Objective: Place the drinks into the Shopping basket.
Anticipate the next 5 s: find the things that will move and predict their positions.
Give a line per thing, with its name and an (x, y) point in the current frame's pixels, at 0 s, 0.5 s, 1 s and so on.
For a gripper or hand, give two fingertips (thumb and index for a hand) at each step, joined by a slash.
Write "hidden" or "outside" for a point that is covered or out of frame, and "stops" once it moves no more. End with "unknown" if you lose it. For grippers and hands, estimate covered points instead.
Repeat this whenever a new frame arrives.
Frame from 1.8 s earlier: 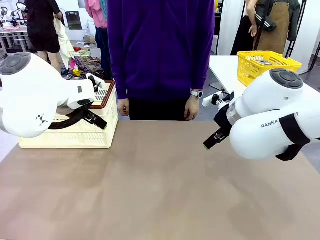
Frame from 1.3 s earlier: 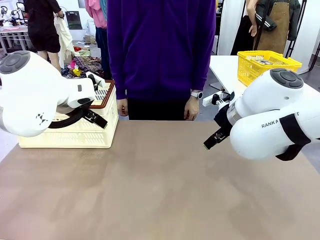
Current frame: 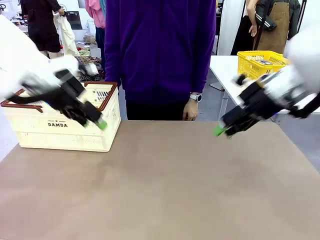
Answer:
green Chilsung Cider can: (259, 70) (259, 70) (259, 70) (259, 70) (259, 70) (259, 70) (259, 70) (263, 47) (239, 85) (232, 140) (247, 162)
hand on the left: outside outside outside outside (132, 117)/(130, 119) (149, 119)/(145, 122) (156, 119)/(153, 122) (152, 119)/(149, 121) (138, 117)/(136, 120) (127, 113)/(127, 116) (128, 112)/(128, 115)
hand on the right: (183, 119)/(188, 121) (181, 119)/(185, 121) (180, 119)/(185, 121) (183, 117)/(187, 119) (207, 90)/(211, 92) (247, 57)/(254, 57) (256, 61)/(263, 60) (261, 43)/(270, 37) (235, 79)/(249, 79) (225, 131)/(243, 137) (234, 136)/(247, 138)
robot's left gripper: (105, 128)/(89, 125) outside outside outside stops
robot's right gripper: (227, 137)/(215, 132) outside outside outside stops

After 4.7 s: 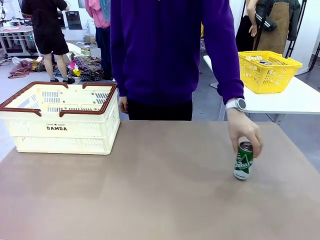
hand on the left: (126, 110)/(126, 113) (130, 113)/(130, 116) (142, 116)/(141, 118) (140, 117)/(139, 119) (139, 117)/(137, 120) (138, 118)/(135, 121) stops
hand on the right: (237, 151)/(255, 157) (232, 125)/(242, 126) (202, 109)/(204, 112) (202, 114)/(204, 117) (201, 116)/(203, 119) (198, 116)/(200, 118) (195, 115)/(197, 117) (196, 116)/(198, 118) stops
robot's right gripper: outside outside outside (267, 117)/(255, 103) (258, 114)/(244, 104) (282, 127)/(257, 131) (288, 130)/(260, 134) (273, 147)/(246, 144) (267, 154)/(240, 151) (263, 159)/(236, 155) (261, 159)/(238, 156)

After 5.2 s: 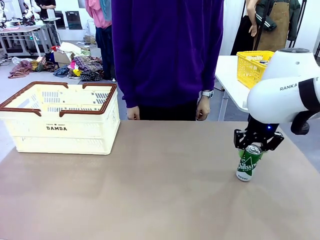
green Chilsung Cider can: (249, 163) (249, 163) (266, 149) (289, 130) (256, 129) (197, 130) (139, 131) (127, 140) (130, 156) (133, 162) (133, 163)
hand on the right: (197, 118)/(199, 120) (195, 119)/(198, 121) (195, 119)/(198, 121) (194, 119)/(198, 121) (194, 119)/(197, 120) (194, 119)/(197, 120) (194, 119)/(197, 120) (194, 118)/(197, 120) (194, 118)/(197, 120) (212, 102)/(216, 103) (240, 76)/(247, 75)
robot's right gripper: (258, 158)/(241, 156) (257, 158)/(241, 156) (273, 146)/(255, 144) (303, 115)/(283, 113) (280, 115)/(261, 113) (165, 114)/(147, 114) (135, 124)/(117, 126) (135, 130)/(118, 132) (138, 150)/(122, 152) (140, 155)/(125, 158) (144, 141)/(118, 142)

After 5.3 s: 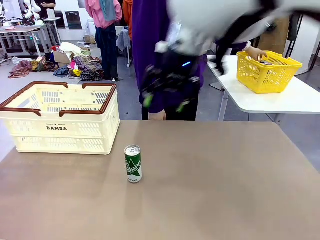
blue Pocari Sweat can: (266, 72) (266, 71) (267, 54) (264, 41) (213, 61) (157, 96) (104, 146) (90, 168) (86, 179) stops
hand on the left: (165, 119)/(162, 124) (157, 119)/(154, 123) (149, 119)/(145, 122) (138, 119)/(134, 122) (130, 118)/(128, 120) (126, 117)/(124, 120) outside outside (124, 103)/(124, 106) (131, 110)/(131, 113) (137, 113)/(137, 115)
hand on the right: (257, 60)/(265, 58) (261, 62)/(270, 61) (264, 50)/(274, 48) (257, 30)/(274, 32) (208, 48)/(214, 63) (152, 86)/(157, 103) (100, 137)/(102, 154) (91, 154)/(92, 172) (105, 150)/(106, 165) (171, 122)/(172, 127) (201, 119)/(205, 121)
robot's left gripper: outside outside outside outside outside (55, 92)/(32, 99) (103, 120)/(80, 116) outside outside outside (71, 102)/(51, 107)
robot's right gripper: (170, 114)/(142, 110) (258, 115)/(248, 88) (306, 142)/(314, 110) (308, 147)/(317, 117) stops

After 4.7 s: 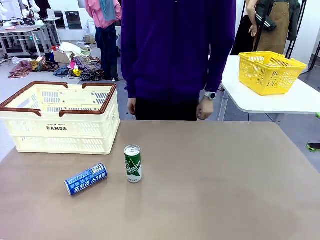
yellow plastic basket: (270, 73) (270, 73) (270, 73) (270, 73) (270, 74) (269, 74) (266, 75) (263, 76) stops
green Chilsung Cider can: (134, 164) (134, 164) (134, 164) (134, 164) (134, 164) (134, 164) (134, 164) (134, 164) (134, 164) (132, 148) (128, 136)
hand on the right: (197, 116)/(199, 119) (203, 120)/(209, 122) (195, 112)/(197, 114) (217, 93)/(217, 98) (239, 75)/(238, 81) (251, 66)/(249, 72) (220, 91)/(219, 95) (195, 112)/(196, 113) (194, 115)/(196, 117) (191, 117)/(193, 119) (191, 117)/(193, 120)
robot's left gripper: outside (107, 114)/(82, 115) (119, 120)/(93, 121) (135, 133)/(109, 130) (148, 146)/(121, 143) (145, 153)/(119, 151) (149, 161)/(123, 159) (142, 167)/(126, 166) (142, 167)/(126, 165) (141, 153)/(125, 151) (137, 135)/(116, 131)

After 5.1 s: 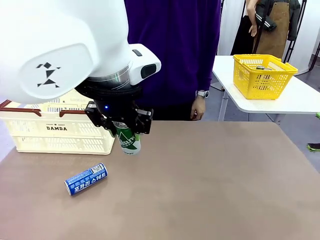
green Chilsung Cider can: (127, 134) (98, 113) (68, 91) (53, 79) (61, 84) (72, 92) (85, 107) (90, 117) (91, 119) (92, 121) (92, 122)
robot's left gripper: (138, 136)/(117, 133) (133, 134)/(112, 131) (65, 72)/(46, 74) (63, 78)/(46, 82) (60, 77)/(43, 80) (77, 91)/(63, 92) (93, 105)/(80, 106) (98, 117)/(86, 117) (98, 117)/(83, 117) (96, 100)/(74, 101) (80, 74)/(60, 79)

